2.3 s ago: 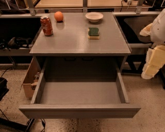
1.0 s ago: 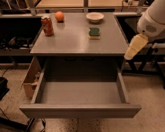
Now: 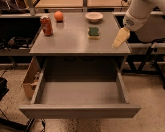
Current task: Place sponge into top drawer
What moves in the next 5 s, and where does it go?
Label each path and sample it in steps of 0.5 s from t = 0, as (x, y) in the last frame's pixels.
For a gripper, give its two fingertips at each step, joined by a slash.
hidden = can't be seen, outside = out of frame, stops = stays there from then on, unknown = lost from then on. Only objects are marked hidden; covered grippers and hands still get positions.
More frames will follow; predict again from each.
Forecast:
green and yellow sponge: (94, 33) (94, 33) (94, 33) (94, 33) (94, 33) (94, 33) (94, 33) (96, 33) (96, 33) (98, 29) (102, 24)
robot gripper with yellow fingers: (114, 47)/(132, 25) (106, 42)/(130, 25) (98, 33)/(125, 23) (89, 25)/(118, 21) (84, 28)/(112, 27) (84, 35)/(108, 36) (87, 37)/(105, 38) (90, 37)/(102, 37) (90, 37)/(102, 37) (93, 33)/(104, 32) (97, 29)/(109, 27)

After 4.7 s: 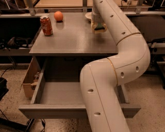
green and yellow sponge: (98, 27) (104, 24) (110, 26) (117, 31) (123, 41) (125, 50) (115, 61) (100, 68) (87, 74) (83, 76) (88, 74)
robot gripper with yellow fingers: (94, 31)/(105, 30) (99, 29)/(111, 26) (107, 31)/(118, 27) (115, 36)/(126, 32) (122, 46)/(132, 41) (125, 57)/(133, 52) (119, 69)/(123, 64) (105, 77)/(109, 72) (91, 83)/(95, 78) (86, 84)/(90, 80) (90, 80)/(95, 78)

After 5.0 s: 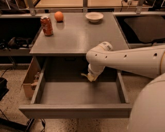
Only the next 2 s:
green and yellow sponge: (88, 74) (88, 74) (87, 75) (87, 77) (88, 78)
robot gripper with yellow fingers: (90, 80)/(95, 78) (90, 81)/(94, 78) (89, 82)/(95, 78) (88, 86)/(96, 77) (87, 89)/(97, 76)

